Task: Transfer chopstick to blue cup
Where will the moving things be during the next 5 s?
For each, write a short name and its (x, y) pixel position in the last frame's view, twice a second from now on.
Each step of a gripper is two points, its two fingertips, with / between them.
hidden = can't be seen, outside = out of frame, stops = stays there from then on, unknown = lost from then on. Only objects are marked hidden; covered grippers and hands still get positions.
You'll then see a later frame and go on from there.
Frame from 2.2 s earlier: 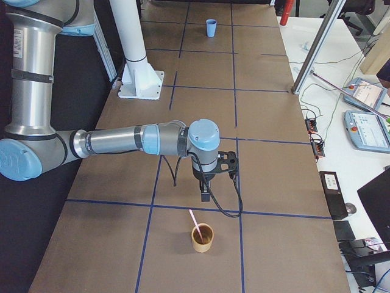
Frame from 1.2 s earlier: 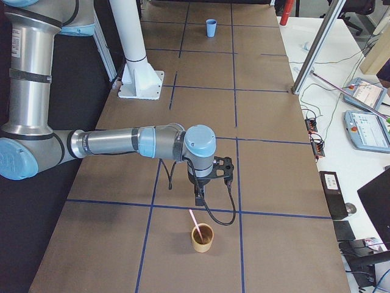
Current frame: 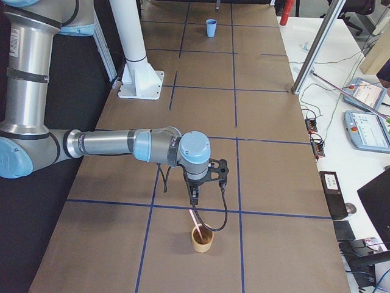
blue cup: (211, 28) (211, 28) (211, 28) (211, 28) (214, 29) (215, 48) (215, 67) (213, 76) (213, 80) stops
robot's left gripper: (217, 8)/(217, 13) (214, 14)/(213, 19) (212, 19)/(210, 24) (211, 23)/(210, 25) (218, 26)/(218, 26) (218, 44)/(218, 44) (214, 67)/(214, 67) (212, 74)/(213, 74) (211, 75)/(211, 76) (213, 68)/(215, 72) (225, 50)/(229, 54)

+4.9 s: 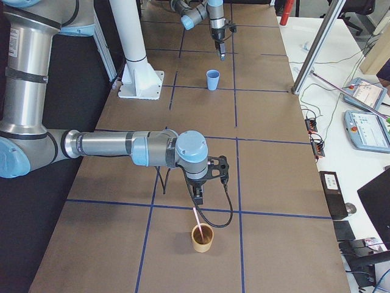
robot's left gripper: (222, 54)/(226, 58) (229, 47)/(233, 50) (230, 45)/(235, 49) (230, 45)/(234, 48) (229, 45)/(234, 49) (229, 45)/(234, 49) (229, 45)/(233, 49) (229, 45)/(233, 49) (229, 44)/(234, 48) (230, 43)/(234, 46) (230, 42)/(234, 45)
robot's right gripper: (198, 179)/(199, 201) (200, 182)/(202, 204) (201, 188)/(201, 210) (200, 198)/(198, 220) (195, 204)/(192, 223) (198, 206)/(196, 216) (200, 205)/(198, 214) (200, 204)/(196, 217) (200, 205)/(193, 221) (205, 208)/(194, 221) (206, 211)/(197, 221)

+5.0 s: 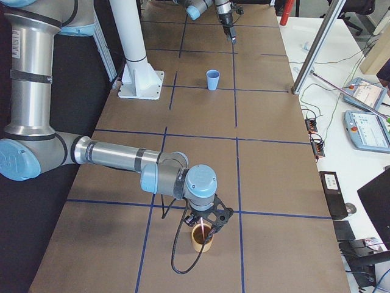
pink chopstick: (203, 230) (204, 229) (205, 228) (208, 211) (211, 190) (214, 158) (216, 99) (216, 74) (214, 71) (211, 71) (207, 74)
tan wooden cup: (202, 237) (204, 237) (206, 236) (209, 236) (213, 236) stops
robot's left gripper: (230, 42)/(234, 45) (230, 41)/(234, 44) (229, 40)/(233, 43) (228, 40)/(232, 42) (228, 40)/(232, 43) (228, 40)/(232, 43) (228, 40)/(232, 43) (229, 40)/(233, 43) (229, 39)/(233, 42) (228, 40)/(232, 43) (232, 34)/(235, 39)
robot's right gripper: (206, 211)/(197, 221) (204, 212)/(195, 222) (202, 213)/(197, 219) (201, 208)/(200, 209) (193, 191)/(191, 193) (205, 143)/(204, 145) (214, 82)/(213, 84) (208, 57)/(208, 58) (209, 58)/(209, 59) (208, 64)/(208, 65) (214, 60)/(213, 72)

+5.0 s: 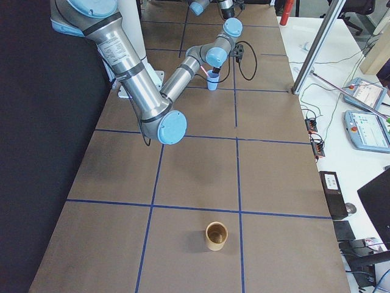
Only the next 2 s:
robot's left gripper: (232, 34)/(235, 39) (237, 18)/(235, 25) (239, 2)/(235, 8) outside outside
robot's right gripper: (214, 60)/(213, 71) (234, 96)/(233, 112) (239, 161)/(243, 180) (226, 197)/(232, 218) (222, 200)/(227, 222)

